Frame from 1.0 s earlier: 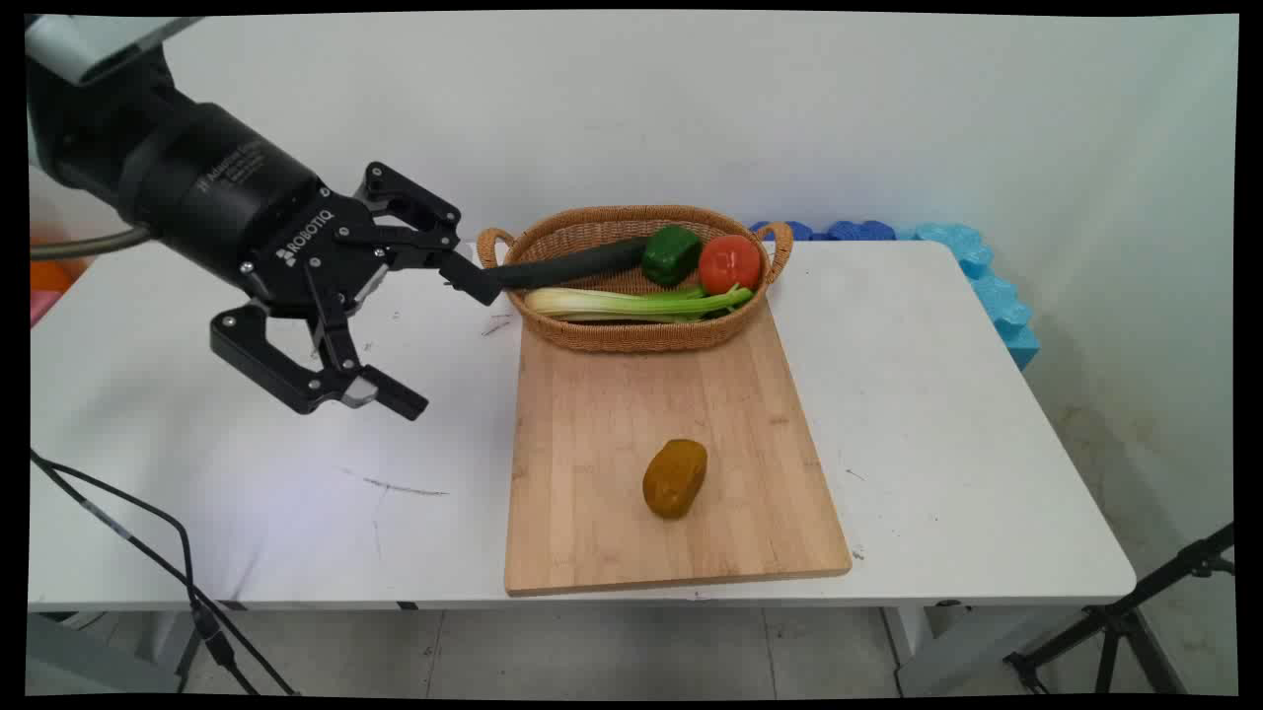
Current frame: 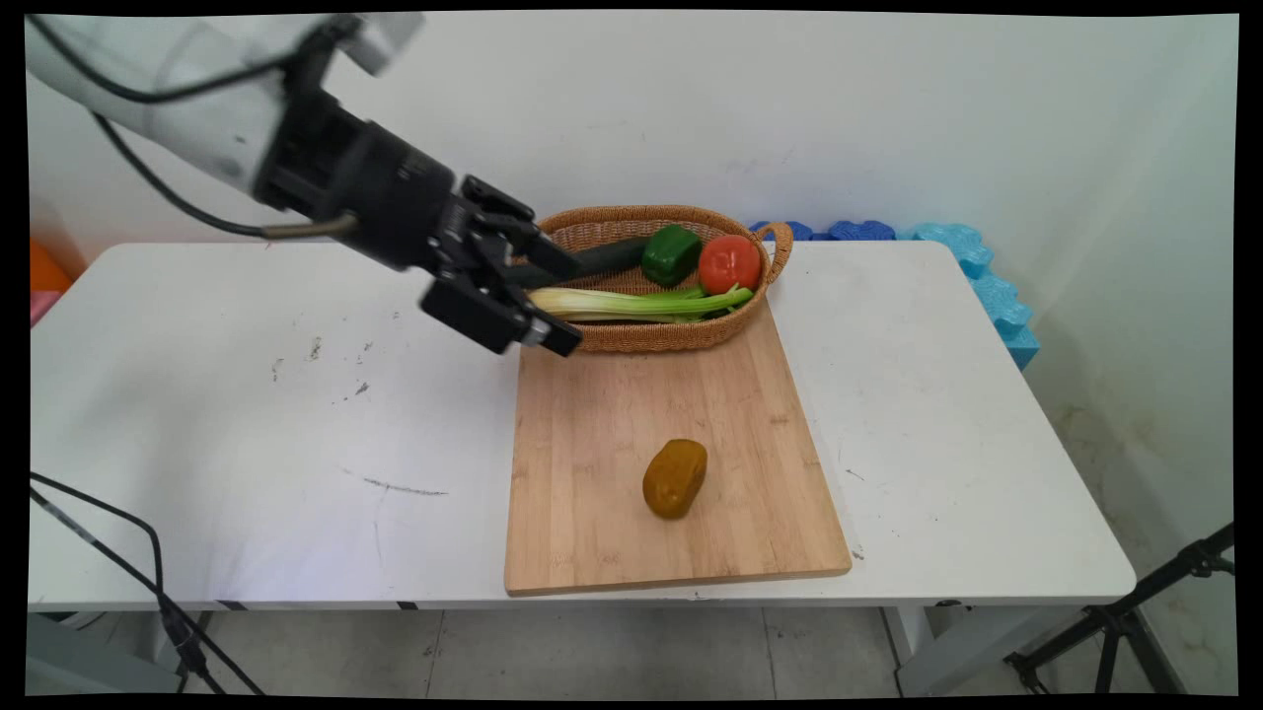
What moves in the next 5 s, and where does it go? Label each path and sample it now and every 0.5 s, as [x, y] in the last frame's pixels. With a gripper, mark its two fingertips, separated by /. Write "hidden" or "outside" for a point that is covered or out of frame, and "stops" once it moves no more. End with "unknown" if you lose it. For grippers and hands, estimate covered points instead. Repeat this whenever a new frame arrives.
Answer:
brown potato: [675, 479] [675, 479] [675, 479] [675, 479] [675, 479] [675, 479] [675, 479] [673, 478] [671, 454] [668, 424] [663, 361]
black two-finger gripper: [570, 268]/[574, 343] [607, 346]/[619, 392] [641, 419]/[659, 438] [656, 457]/[674, 471] [660, 468]/[676, 479] [664, 474]/[680, 486] [670, 479]/[688, 494] [676, 482]/[689, 492] [674, 460]/[685, 469] [670, 432]/[680, 441] [665, 367]/[675, 377]

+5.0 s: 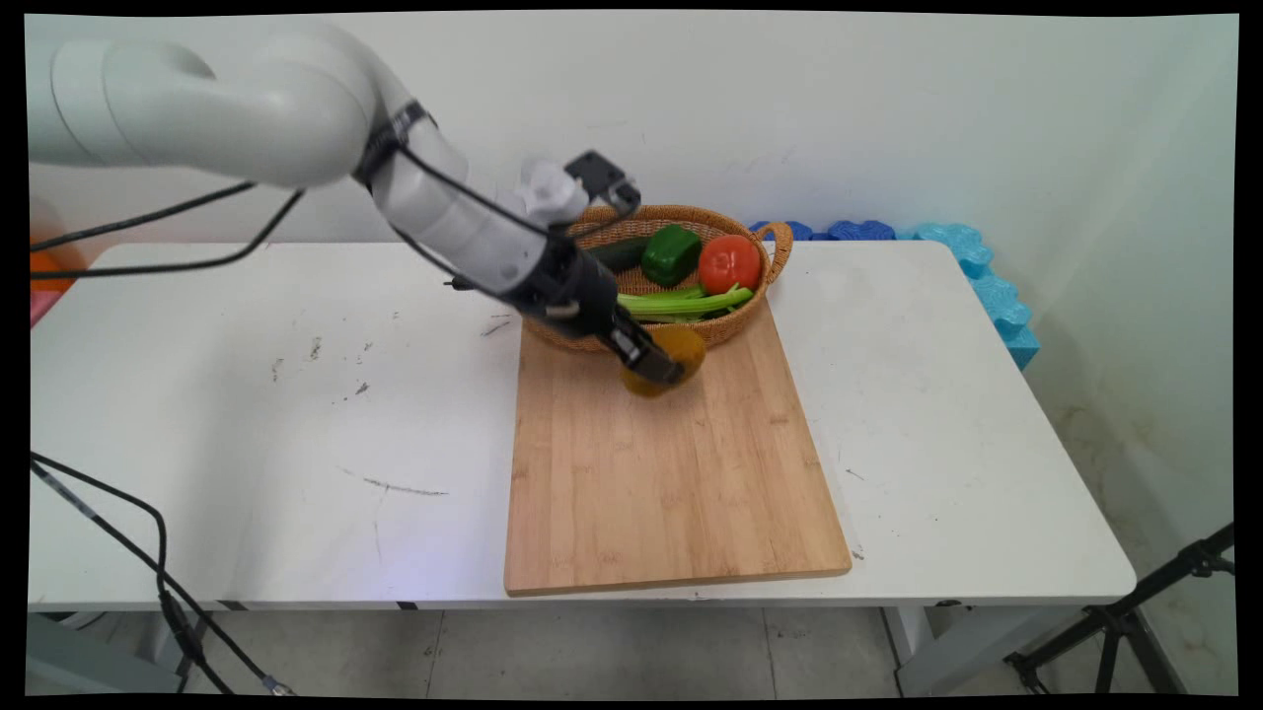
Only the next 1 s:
brown potato: [663, 361] [648, 278] [635, 250]
black two-finger gripper: [665, 367]/[675, 377] [652, 286]/[660, 292] [639, 260]/[647, 262]

